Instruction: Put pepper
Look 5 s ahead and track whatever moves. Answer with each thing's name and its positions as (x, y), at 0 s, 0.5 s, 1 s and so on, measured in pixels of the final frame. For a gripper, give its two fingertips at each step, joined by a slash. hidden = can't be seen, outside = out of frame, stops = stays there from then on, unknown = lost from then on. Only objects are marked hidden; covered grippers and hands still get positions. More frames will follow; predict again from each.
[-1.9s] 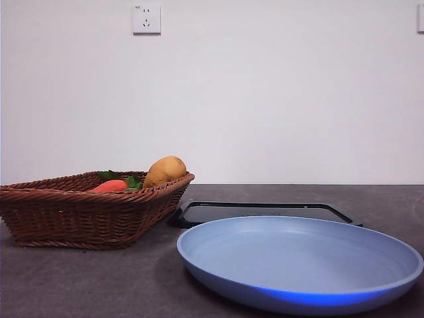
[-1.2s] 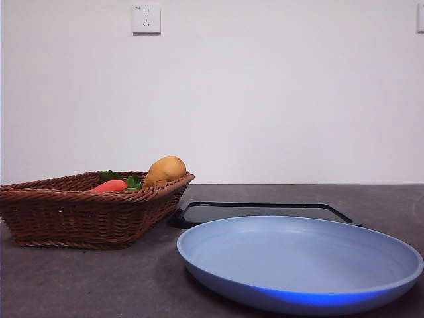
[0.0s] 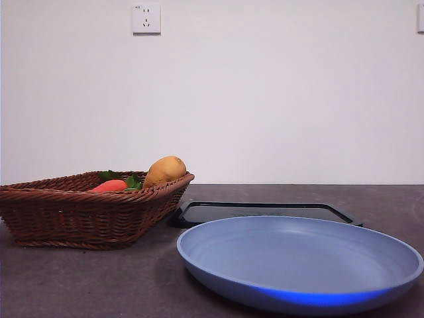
blue plate: (300, 264) (300, 264) (300, 264) (300, 264) (300, 264) (300, 264) (300, 264) (296, 263) (299, 208) (304, 114) (306, 71)
left gripper: outside outside outside outside outside outside outside outside (5, 47)/(39, 17) (55, 102)/(90, 86) (105, 169)/(141, 166)
right gripper: outside outside outside outside (363, 163)/(398, 180) (359, 206)/(396, 219) (353, 238)/(389, 239) (357, 239)/(376, 236) (363, 184)/(374, 180) (374, 100)/(386, 97) (381, 63)/(393, 60)

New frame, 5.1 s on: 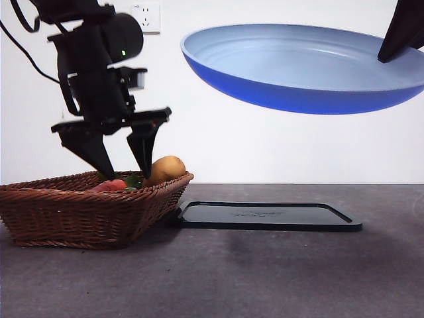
blue plate: (307, 69) (307, 69) (305, 73) (263, 159) (244, 158) (243, 156) (244, 155) (266, 141) (269, 179) (266, 203) (266, 203)
green pepper: (113, 200) (112, 199) (102, 164) (124, 26) (217, 119) (218, 136) (268, 135) (296, 129) (290, 174) (287, 200) (285, 199)
left gripper: (111, 180)/(147, 178) (111, 206)/(144, 203) (117, 171)/(139, 173) (156, 42)/(177, 32) (252, 124)/(275, 117) (250, 132)/(274, 127) (256, 140)/(279, 128) outside outside outside outside
right gripper: (382, 61)/(394, 58) (382, 62)/(394, 58) (380, 65)/(392, 62) (335, 153)/(345, 150) (319, 160)/(329, 158) (319, 158)/(330, 158) (321, 157)/(333, 156) (340, 140)/(348, 141) (326, 177)/(333, 179) (320, 194)/(328, 197) (316, 152)/(332, 160)

